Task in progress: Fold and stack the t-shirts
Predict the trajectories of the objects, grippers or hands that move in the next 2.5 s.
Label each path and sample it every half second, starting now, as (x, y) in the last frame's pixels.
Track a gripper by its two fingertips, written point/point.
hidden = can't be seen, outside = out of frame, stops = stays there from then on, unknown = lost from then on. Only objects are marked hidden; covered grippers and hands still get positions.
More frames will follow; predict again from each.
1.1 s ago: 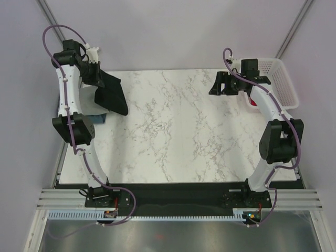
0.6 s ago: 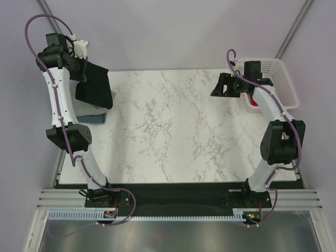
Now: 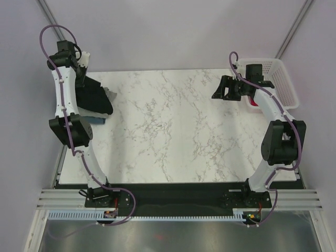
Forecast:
folded black t-shirt: (92, 97) (89, 94) (83, 93) (81, 96) stops
robot's left gripper: (78, 88)/(78, 88) (69, 85)/(69, 85) (66, 83)/(66, 83) (66, 64)/(84, 71) (106, 57)/(126, 62) (116, 76)/(134, 78)
robot's right gripper: (213, 97)/(223, 98) (215, 97)/(225, 99) (215, 97)/(225, 98) (218, 98)/(228, 100) (235, 90)/(250, 95) (246, 89)/(263, 95)

